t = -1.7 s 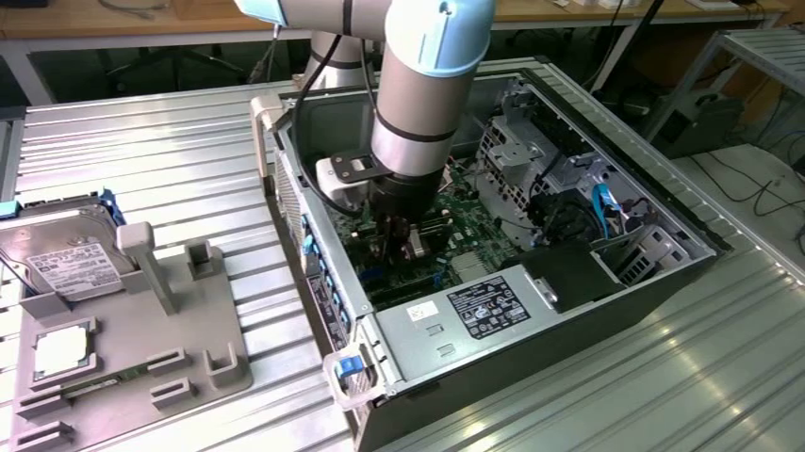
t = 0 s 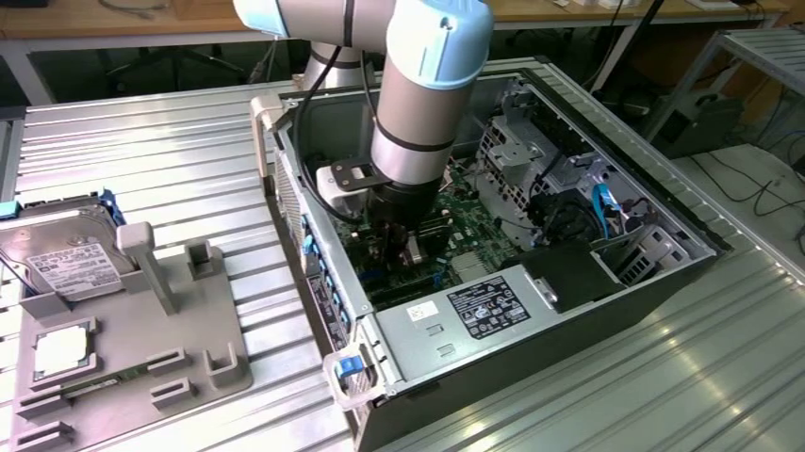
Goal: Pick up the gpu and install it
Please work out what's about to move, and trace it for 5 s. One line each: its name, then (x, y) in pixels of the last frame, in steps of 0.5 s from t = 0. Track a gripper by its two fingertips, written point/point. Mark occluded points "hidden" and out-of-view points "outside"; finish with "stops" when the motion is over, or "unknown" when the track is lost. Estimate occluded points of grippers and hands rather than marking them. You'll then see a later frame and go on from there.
gripper: (380, 260)/(386, 273) (380, 260)/(386, 273) (380, 260)/(386, 273) (380, 260)/(386, 273) (379, 257)/(388, 276) (379, 255)/(388, 277) (380, 251)/(390, 272) (381, 246)/(391, 267) (384, 243)/(394, 265) (389, 241)/(399, 262) (393, 238)/(404, 259)

